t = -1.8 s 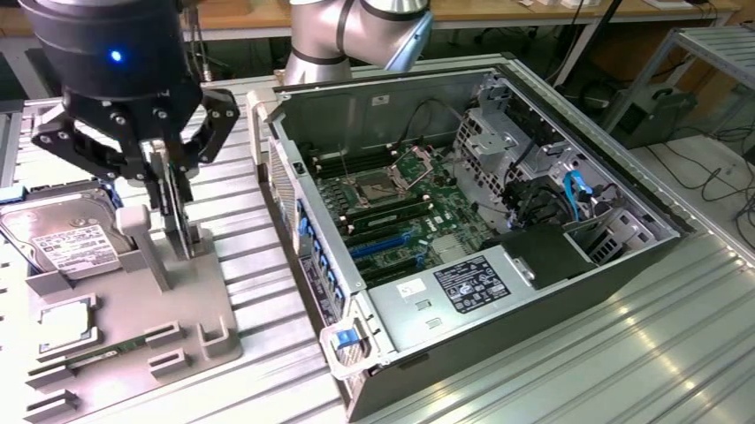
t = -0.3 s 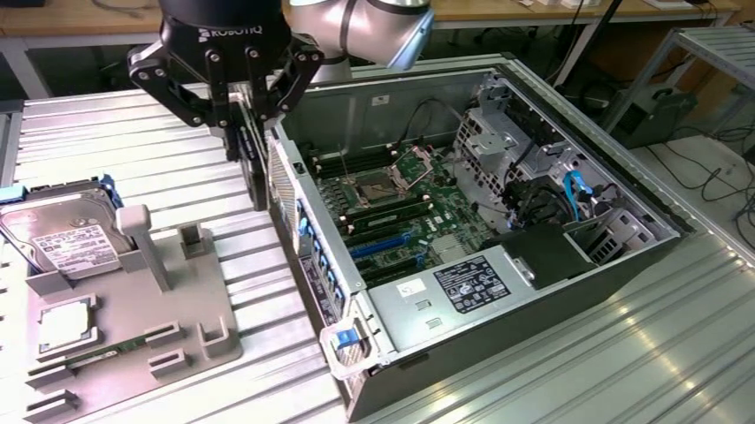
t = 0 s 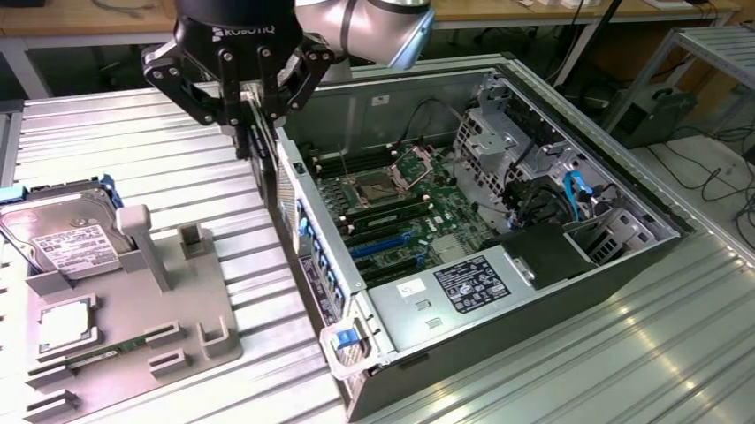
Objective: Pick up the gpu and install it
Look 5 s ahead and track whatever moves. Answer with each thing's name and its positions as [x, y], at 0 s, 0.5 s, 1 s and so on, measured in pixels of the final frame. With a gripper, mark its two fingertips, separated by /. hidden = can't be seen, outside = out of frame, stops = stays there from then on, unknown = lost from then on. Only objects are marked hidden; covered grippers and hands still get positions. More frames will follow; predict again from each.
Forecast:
graphics card with black fan: [261, 148] [270, 148] [280, 146] [289, 144] [298, 143] [308, 141] [320, 140] [332, 138] [346, 135] [357, 133] [371, 131]
gripper: [266, 148]/[245, 151] [275, 146]/[255, 150] [284, 144]/[264, 148] [292, 143]/[272, 147] [300, 142]/[281, 145] [309, 140]/[290, 144] [319, 138]/[301, 142] [330, 137]/[312, 140] [342, 135]/[324, 138] [354, 133]/[336, 136] [367, 130]/[350, 134]

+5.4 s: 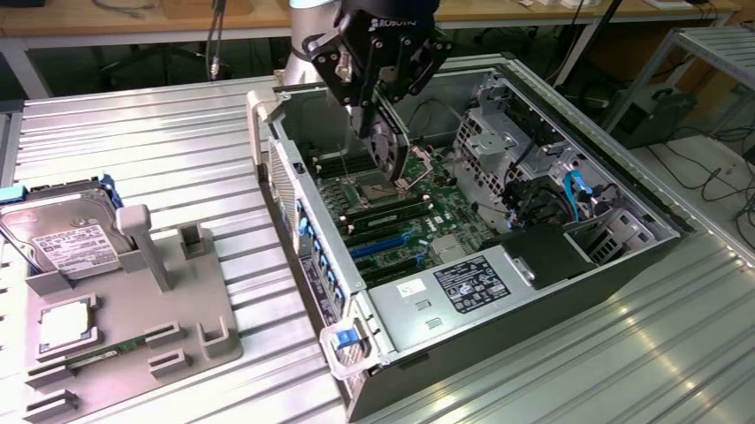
graphics card with black fan: [382, 130] [395, 127] [408, 124] [421, 122] [436, 120] [449, 117] [457, 115] stops
gripper: [381, 128]/[364, 131] [394, 126]/[379, 129] [409, 123]/[393, 126] [422, 121]/[407, 124] [436, 118]/[421, 121] [450, 116]/[436, 118] [462, 114]/[449, 116] stops

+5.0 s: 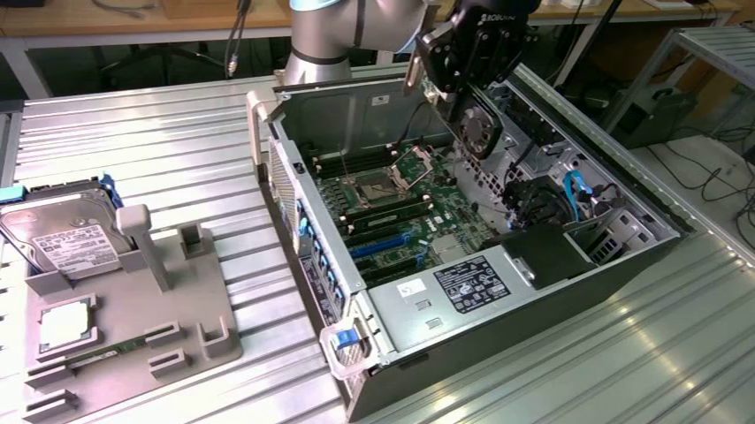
graphics card with black fan: [461, 113] [460, 111] [458, 109] [457, 107] [455, 105] [453, 103] [452, 102] [450, 101] stops

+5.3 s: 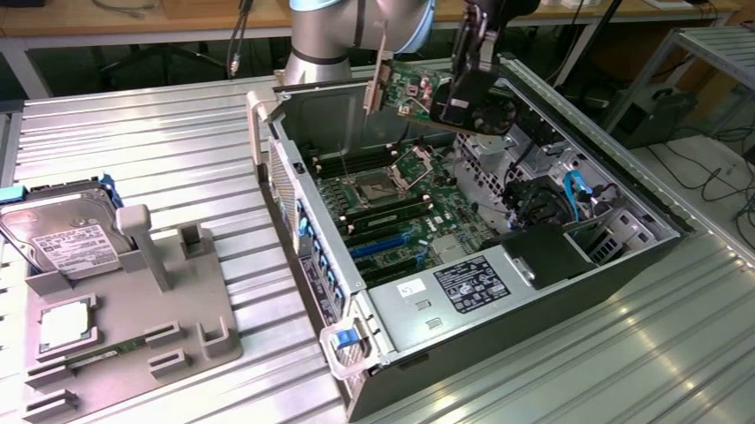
graphics card with black fan: [445, 99] [444, 100] [442, 100] [441, 100] [439, 101] [438, 101] [437, 104] [435, 107] [434, 110] [433, 113] [431, 120]
gripper: [452, 109]/[452, 119] [451, 109]/[452, 119] [450, 109]/[453, 119] [449, 109]/[453, 119] [449, 109]/[453, 119] [447, 108]/[452, 118] [447, 108]/[453, 119] [446, 112]/[451, 122] [443, 116]/[450, 126] [440, 119]/[448, 129] [439, 125]/[446, 136]

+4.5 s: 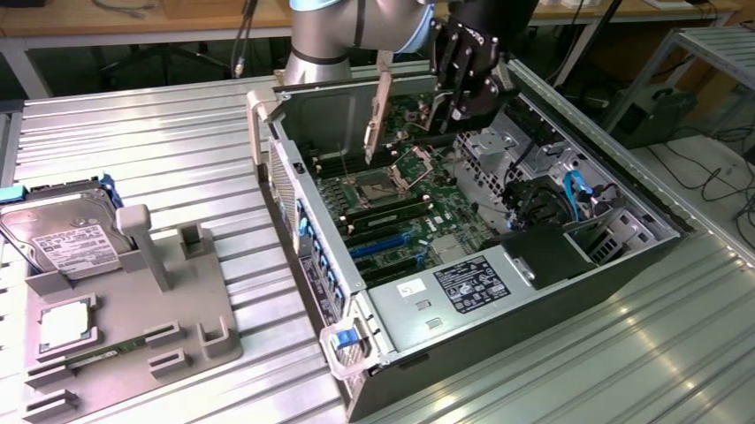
graphics card with black fan: [433, 113] [431, 120] [429, 127] [426, 133] [424, 139] [421, 144] [416, 150] [412, 155] [410, 160] [407, 165] [405, 170]
gripper: [440, 119]/[448, 129] [439, 125]/[446, 136] [437, 132]/[444, 143] [435, 138]/[441, 149] [431, 144]/[438, 154] [430, 146]/[436, 156] [422, 152]/[428, 162] [418, 155]/[424, 165] [417, 162]/[423, 173] [415, 166]/[421, 176] [414, 170]/[420, 180]

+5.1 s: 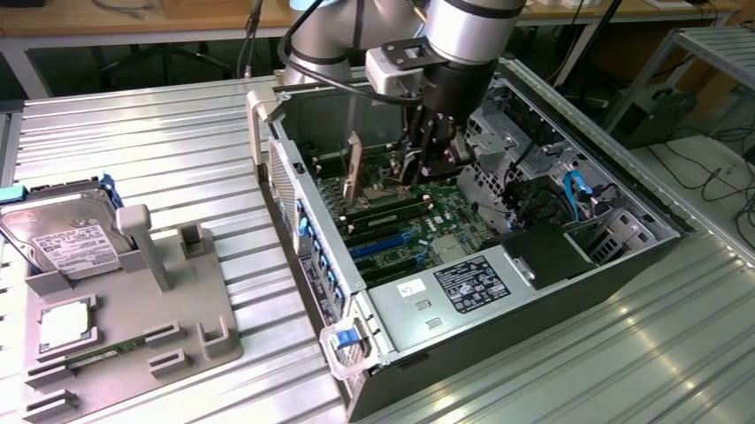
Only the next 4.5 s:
graphics card with black fan: [405, 171] [406, 174] [406, 179] [403, 183] [400, 187] [398, 191] [395, 194] [393, 198] stops
gripper: [414, 170]/[420, 181] [417, 174]/[423, 185] [416, 178]/[422, 189] [413, 182]/[419, 193] [409, 186]/[415, 196] [407, 189]/[413, 199] [405, 192]/[411, 203] [400, 196]/[406, 207] [400, 200]/[406, 211] [398, 203]/[404, 213]

